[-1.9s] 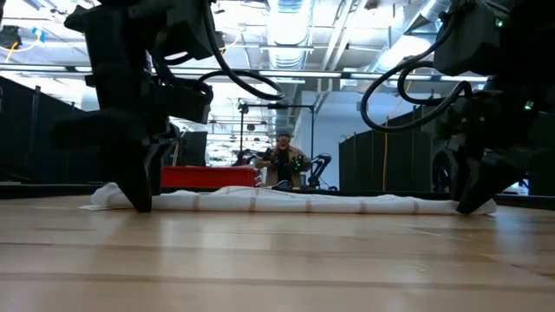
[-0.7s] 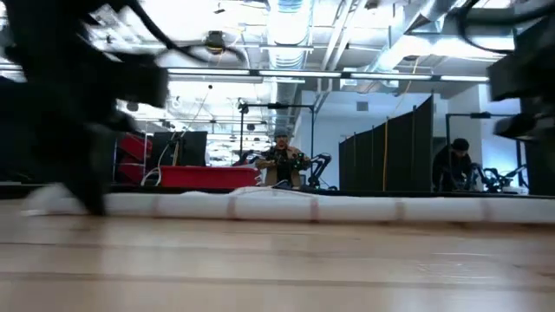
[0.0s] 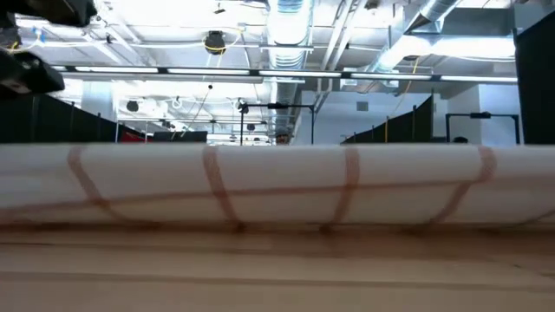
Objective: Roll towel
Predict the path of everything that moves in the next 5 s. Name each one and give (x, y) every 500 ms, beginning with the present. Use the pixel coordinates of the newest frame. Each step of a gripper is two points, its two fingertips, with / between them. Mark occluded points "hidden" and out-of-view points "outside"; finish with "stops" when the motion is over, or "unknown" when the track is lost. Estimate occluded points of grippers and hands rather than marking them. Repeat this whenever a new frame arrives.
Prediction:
white towel with red checks: (297, 189) (298, 178) (299, 169) (302, 191) (302, 198) (297, 200) (296, 203) stops
left gripper: (0, 178)/(0, 172) (38, 134)/(40, 129) (101, 108)/(107, 102) (127, 168)/(132, 163) (128, 185)/(133, 179) (118, 176)/(124, 171) (133, 150)/(137, 145) (135, 140)/(139, 135) (84, 193)/(95, 189) (82, 191)/(97, 186) (85, 154)/(108, 153)
right gripper: outside outside (553, 111)/(553, 105) (545, 166)/(540, 159) (514, 188)/(509, 183) (539, 197)/(502, 190) (500, 189)/(478, 185) (475, 185)/(463, 184) (509, 198)/(487, 196) (538, 202)/(509, 201) (548, 181)/(514, 178)

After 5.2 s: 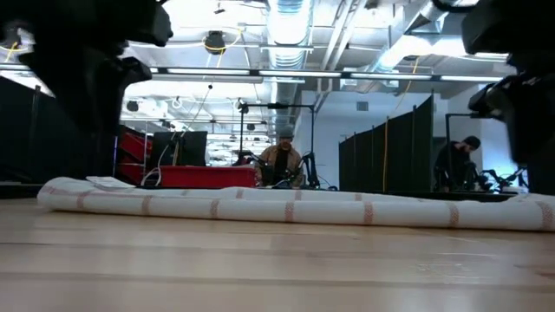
white towel with red checks: (298, 205) (298, 205) (298, 205) (298, 205) (298, 205) (298, 205) (300, 210) (299, 194) (298, 173) (297, 174) (295, 181)
left gripper: (88, 134)/(113, 136) (71, 199)/(99, 185) (84, 211)/(109, 195) (91, 216)/(113, 200) (91, 215)/(111, 198) (95, 215)/(105, 203) (53, 221)/(59, 211) (19, 192)/(25, 183) (39, 139)/(46, 132) (109, 141)/(114, 134) (130, 169)/(134, 163)
right gripper: (553, 170)/(519, 165) (553, 208)/(544, 199) (553, 215)/(536, 205) (553, 211)/(524, 202) (542, 209)/(516, 204) (552, 231)/(527, 215) (553, 240)/(550, 225) outside outside (553, 154)/(553, 147) (509, 156)/(505, 149)

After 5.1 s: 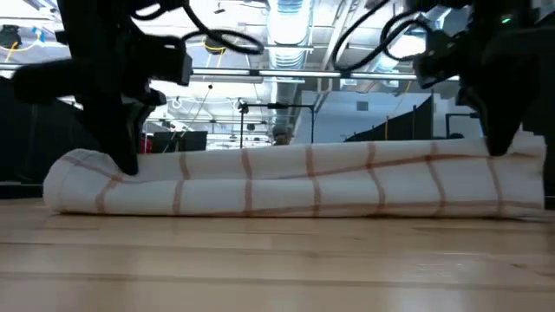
white towel with red checks: (294, 183) (286, 185) (282, 187) (279, 196) (278, 197) (279, 200) (284, 203) stops
left gripper: (132, 175)/(136, 169) (139, 193)/(143, 188) (150, 191)/(154, 186) (148, 174)/(156, 171) (140, 188)/(149, 184) (94, 200)/(108, 197) (63, 167)/(87, 166) (59, 120)/(80, 121) (0, 141)/(16, 137) (0, 183)/(0, 177) (0, 211)/(7, 201)
right gripper: (497, 156)/(493, 150) (461, 154)/(458, 148) (433, 166)/(431, 160) (424, 182)/(415, 180) (441, 194)/(429, 189) (493, 207)/(472, 201) (547, 209)/(522, 202) (531, 204)/(513, 197) (470, 189)/(440, 190) (458, 196)/(434, 196) (467, 196)/(441, 197)

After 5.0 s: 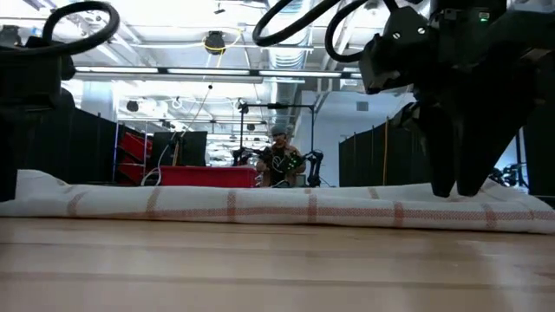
white towel with red checks: (284, 204) (286, 204) (287, 204) (289, 204) (291, 207) (290, 185) (289, 148) (290, 160) (296, 160) (300, 169) (301, 193)
left gripper: (0, 211)/(7, 201) (0, 213)/(9, 202) (0, 216)/(10, 203) (0, 218)/(12, 205) (5, 219)/(11, 208) (0, 222)/(0, 211) outside (0, 74)/(3, 67) (5, 102)/(12, 95) (36, 131)/(44, 124) (104, 161)/(111, 154)
right gripper: (467, 196)/(441, 197) (465, 208)/(443, 201) (464, 220)/(444, 206) (462, 231)/(445, 211) (496, 233)/(490, 217) (553, 238)/(549, 220) outside (553, 77)/(545, 69) (553, 70)/(551, 63) (550, 93)/(545, 86) (536, 161)/(519, 154)

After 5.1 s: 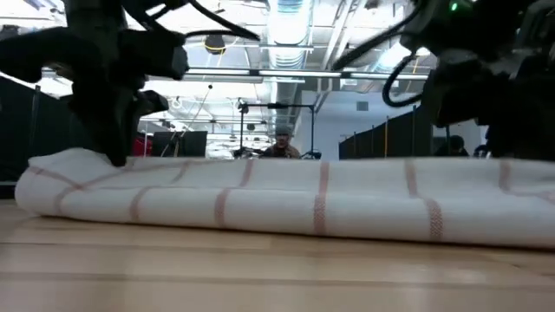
white towel with red checks: (302, 198) (304, 207) (307, 211) (312, 214) (314, 215) (307, 214) (314, 213) (310, 204) (307, 200) stops
left gripper: (118, 166)/(124, 160) (149, 101)/(154, 94) (102, 198)/(127, 196) (97, 204)/(123, 201) (97, 204)/(123, 201) (94, 204)/(121, 199) (97, 204)/(121, 200) (124, 200)/(140, 196) (151, 197)/(160, 193) (155, 178)/(166, 175) (155, 142)/(167, 139)
right gripper: (533, 175)/(513, 168) (553, 126)/(539, 118) (553, 213)/(539, 208) (553, 221)/(553, 215) outside outside (553, 225)/(553, 218) (530, 212)/(507, 207) (470, 205)/(460, 201) (463, 195)/(451, 192) (454, 160)/(441, 158)

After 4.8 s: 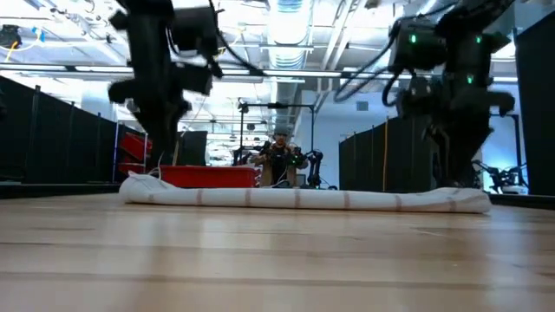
left gripper: (157, 167)/(169, 165) (152, 105)/(163, 101) (146, 42)/(158, 38) (141, 23)/(150, 18) (140, 42)/(147, 37) (136, 49)/(143, 45) (132, 83)/(139, 77) (133, 91)/(139, 86) (132, 81)/(139, 76) (131, 73)/(138, 69) (131, 70)/(138, 66)
right gripper: (459, 189)/(445, 187) (447, 116)/(434, 115) (436, 44)/(424, 43) (429, 0)/(418, 0) (431, 6)/(423, 4) (438, 31)/(431, 26) (442, 67)/(436, 62) (443, 84)/(436, 80) (443, 85)/(436, 80) stops

